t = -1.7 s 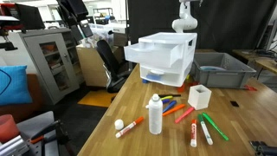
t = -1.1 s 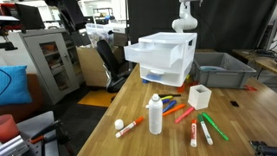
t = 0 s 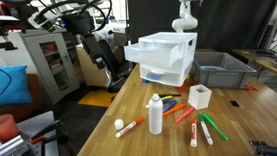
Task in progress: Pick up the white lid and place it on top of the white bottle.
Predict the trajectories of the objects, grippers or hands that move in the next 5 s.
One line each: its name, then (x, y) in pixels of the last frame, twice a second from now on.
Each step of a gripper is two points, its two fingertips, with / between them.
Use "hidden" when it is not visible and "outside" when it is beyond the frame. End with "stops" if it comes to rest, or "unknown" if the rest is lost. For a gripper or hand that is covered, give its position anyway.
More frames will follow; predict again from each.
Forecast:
black robot gripper: (102, 68)/(101, 64) (105, 91)/(106, 83) (101, 111)/(104, 99) (100, 115)/(104, 102) (104, 121)/(108, 107) (111, 126)/(114, 112) (113, 128)/(116, 114) (112, 129)/(116, 115) (111, 130)/(115, 116) (115, 134)/(118, 119) (120, 135)/(123, 120)

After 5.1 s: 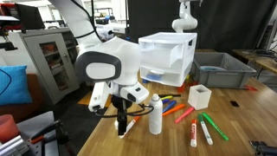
black robot gripper: (121, 135)/(124, 120) (126, 129)/(127, 116) (110, 124)/(115, 111) (104, 126)/(112, 112) (112, 131)/(120, 116) (116, 133)/(123, 117) (114, 133)/(122, 117) (115, 132)/(122, 116) stops

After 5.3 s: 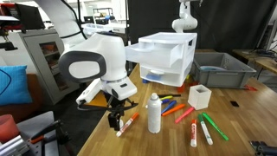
white lid: (119, 125) (119, 124) (120, 123) (120, 115) (120, 107) (122, 99) (126, 90) (125, 88) (129, 85) (139, 84) (146, 86)
black robot gripper: (117, 130)/(123, 117) (119, 128)/(121, 122) (119, 127)/(121, 121) (119, 119)/(121, 113) (120, 110)/(122, 105) (122, 102)/(123, 97) (127, 93)/(126, 88) (127, 91)/(125, 86) (132, 87)/(129, 83) (141, 86)/(139, 82) (147, 88)/(145, 84)

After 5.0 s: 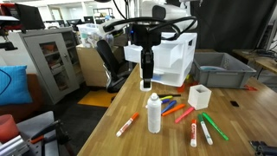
white lid: (146, 86) (151, 87) (151, 89) (151, 90) (152, 91) (153, 91) stops
black robot gripper: (147, 88)/(145, 84) (152, 90)/(151, 85) (153, 92)/(151, 87) (152, 93)/(151, 88) (153, 94)/(152, 89) (155, 95)/(153, 89) stops

